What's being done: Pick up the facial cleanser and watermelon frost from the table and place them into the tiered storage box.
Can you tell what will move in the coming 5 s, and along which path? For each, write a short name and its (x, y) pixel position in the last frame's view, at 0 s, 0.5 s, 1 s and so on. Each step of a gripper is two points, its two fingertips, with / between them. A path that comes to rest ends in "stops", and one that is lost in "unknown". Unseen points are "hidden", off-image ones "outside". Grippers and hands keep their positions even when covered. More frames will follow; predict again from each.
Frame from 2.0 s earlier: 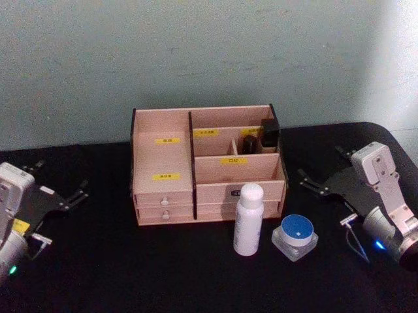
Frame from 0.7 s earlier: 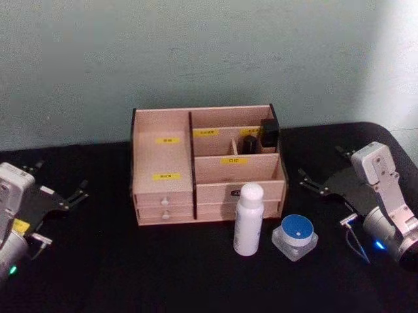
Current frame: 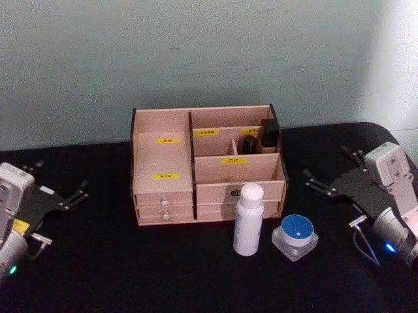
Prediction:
robot's right gripper: (309, 172)/(345, 150) (312, 188)/(347, 163) (298, 222)/(326, 189) (274, 242)/(297, 207) (256, 240)/(278, 206) (245, 234)/(268, 202) (237, 228)/(259, 197) (231, 225)/(253, 194) (231, 225)/(253, 194) (234, 219)/(249, 198) (234, 218)/(248, 199)

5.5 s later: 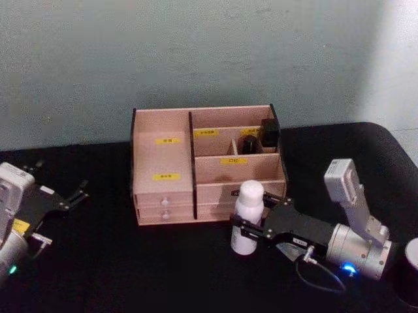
white bottle: (248, 218) (246, 177) (240, 145) (236, 124) (235, 115) (229, 116) (224, 117) (221, 123) (220, 127) (219, 129) (214, 138)
robot's right gripper: (233, 216)/(246, 197) (234, 170)/(248, 153) (225, 137)/(241, 121) (222, 119)/(239, 104) (221, 110)/(238, 97) (215, 111)/(231, 98) (210, 112)/(226, 99) (207, 118)/(222, 106) (206, 123)/(222, 111) (206, 123)/(222, 110) (202, 127)/(228, 107)

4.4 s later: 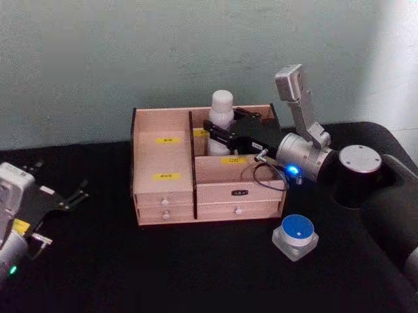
white bottle: (220, 127) (214, 138) stops
robot's right gripper: (207, 122)/(222, 110) (203, 126)/(227, 107) (202, 127)/(228, 107) (207, 122)/(234, 101) (244, 139)/(270, 114) (282, 187)/(307, 160) (297, 219)/(323, 193) (296, 234)/(321, 208) (290, 236)/(315, 210) (287, 231)/(311, 205) (285, 236)/(308, 210)

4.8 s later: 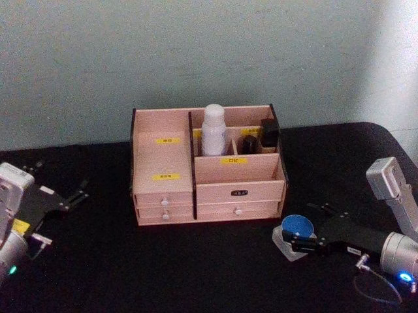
clear jar with blue lid: (295, 237) (295, 237) (295, 237) (295, 237) (295, 237) (295, 238) (292, 239) (285, 239) (261, 231) (233, 216) (205, 195)
robot's right gripper: (285, 234)/(309, 208) (284, 239)/(308, 213) (284, 240)/(307, 215) (284, 241)/(307, 216) (284, 241)/(307, 216) (286, 237)/(303, 219) (286, 237)/(303, 219) (278, 240)/(293, 220) (256, 233)/(269, 209) (224, 219)/(236, 193) (197, 195)/(209, 170)

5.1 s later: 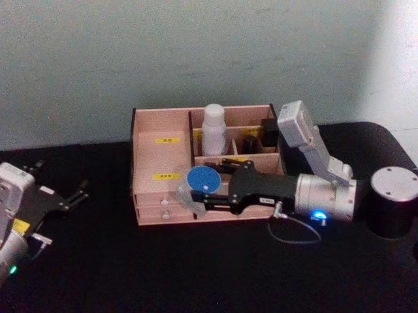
clear jar with blue lid: (200, 190) (180, 173) (174, 168) (168, 162) (164, 159) stops
robot's right gripper: (192, 191)/(204, 166) (172, 174)/(184, 150) (161, 158)/(175, 136) (156, 157)/(170, 137) (156, 158)/(169, 139) (157, 157)/(171, 138) (157, 158)/(171, 139) (155, 162)/(174, 136) (154, 162)/(174, 136) (158, 153)/(178, 122) (195, 189)/(213, 152)

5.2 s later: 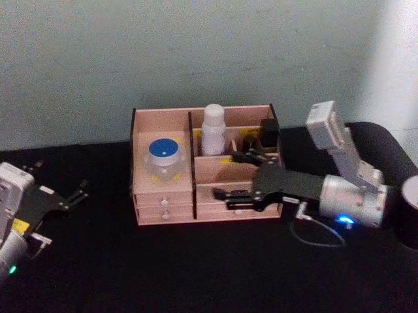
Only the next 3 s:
robot's right gripper: (221, 190)/(241, 155) (287, 138)/(326, 118) (298, 150)/(340, 137) stops

